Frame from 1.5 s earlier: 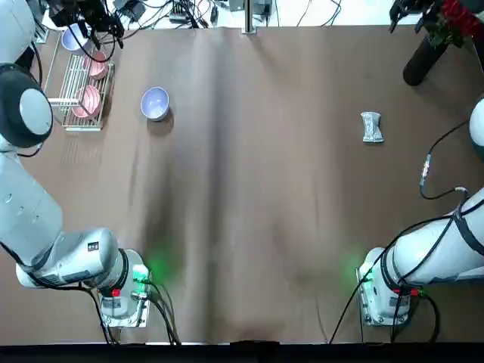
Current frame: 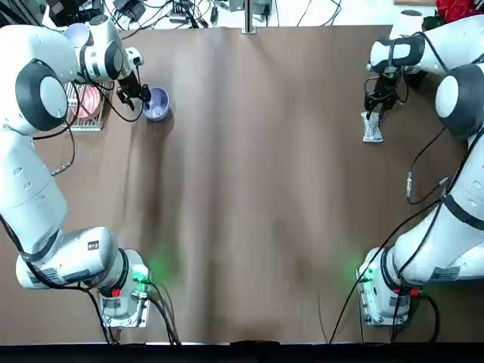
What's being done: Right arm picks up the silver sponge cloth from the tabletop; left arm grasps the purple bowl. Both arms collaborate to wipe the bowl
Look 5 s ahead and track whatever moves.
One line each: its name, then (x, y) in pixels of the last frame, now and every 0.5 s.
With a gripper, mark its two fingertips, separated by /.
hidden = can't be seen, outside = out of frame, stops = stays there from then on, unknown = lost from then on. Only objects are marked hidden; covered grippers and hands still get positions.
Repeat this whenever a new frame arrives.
purple bowl: (155, 104) (154, 104) (165, 98) (196, 92) (220, 95) (238, 101) (255, 107) (260, 112) stops
silver sponge cloth: (372, 127) (372, 128) (372, 125) (376, 100) (363, 86) (343, 81) (322, 76) (290, 83) (268, 102) (263, 112) (262, 113)
left gripper: (133, 110)/(149, 107) (139, 107)/(146, 105) (152, 102)/(155, 99) (183, 97)/(187, 95) (207, 101)/(211, 98) (224, 107)/(228, 105) (242, 114)/(246, 112) (247, 119)/(251, 116) stops
right gripper: (368, 119)/(380, 121) (368, 124)/(377, 126) (370, 122)/(376, 123) (374, 97)/(379, 99) (362, 83)/(366, 85) (341, 78)/(345, 79) (319, 73)/(324, 73) (288, 79)/(292, 80) (267, 98)/(272, 99) (262, 109)/(267, 110) (261, 111)/(266, 111)

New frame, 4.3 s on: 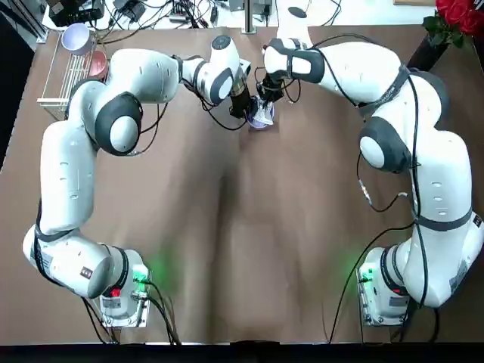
silver sponge cloth: (263, 112) (262, 113) (262, 114) (261, 114) (261, 114) (260, 113) (260, 114) (260, 114) (260, 114) (265, 114) (281, 104)
right gripper: (262, 108)/(267, 109) (262, 110)/(266, 111) (261, 112)/(265, 113) (261, 112)/(266, 113) (261, 112)/(266, 113) (262, 112)/(266, 113) (262, 113)/(266, 114) (262, 114)/(266, 115) (263, 114)/(266, 116) (266, 113)/(270, 115) (280, 99)/(284, 101)

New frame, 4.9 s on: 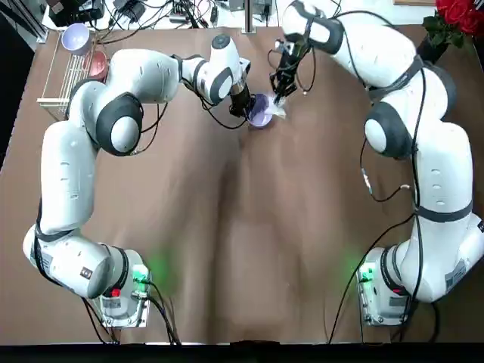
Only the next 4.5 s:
purple bowl: (259, 110) (240, 88) (196, 77) (163, 80) (155, 90) (157, 94) stops
silver sponge cloth: (275, 107) (319, 85) (351, 97) (367, 107) (368, 112) stops
left gripper: (247, 117)/(250, 115) (226, 94)/(230, 92) (183, 81)/(187, 79) (150, 84)/(153, 81) (141, 91)/(146, 88) (138, 76)/(150, 74) (124, 45)/(145, 43) (120, 27)/(142, 23) (118, 19)/(141, 16) (118, 21)/(141, 17)
right gripper: (275, 102)/(278, 104) (317, 80)/(321, 82) (348, 93)/(352, 95) (364, 103)/(368, 104) (367, 100)/(374, 102) (371, 55)/(388, 57) outside outside outside outside

